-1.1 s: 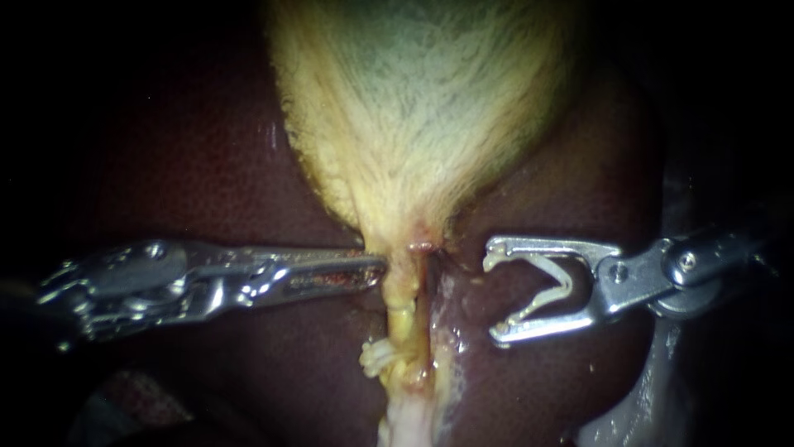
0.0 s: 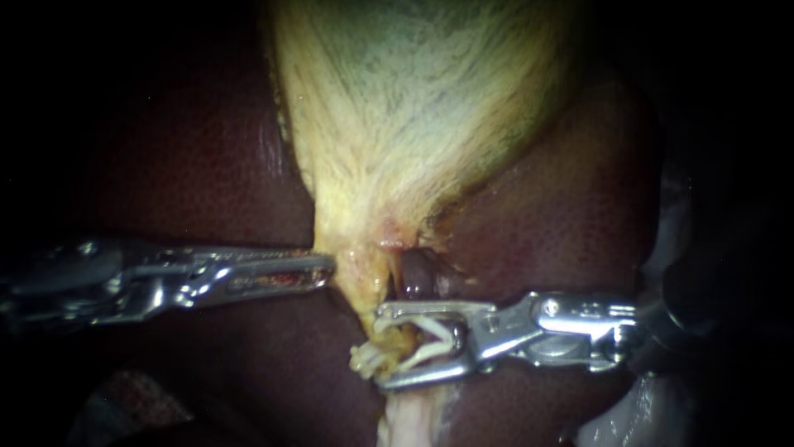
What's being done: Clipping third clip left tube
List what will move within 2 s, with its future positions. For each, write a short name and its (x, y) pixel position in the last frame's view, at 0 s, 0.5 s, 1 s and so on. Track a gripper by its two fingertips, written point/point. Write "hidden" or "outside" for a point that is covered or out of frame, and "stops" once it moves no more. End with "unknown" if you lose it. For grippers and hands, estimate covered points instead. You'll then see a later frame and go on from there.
white surgical clip: (419, 341) (409, 332) (397, 327) (380, 327) (363, 327)
right gripper: (380, 308)/(378, 384) (380, 302)/(370, 370) (371, 298)/(358, 362) (348, 299)/(339, 360) (325, 299)/(321, 359)

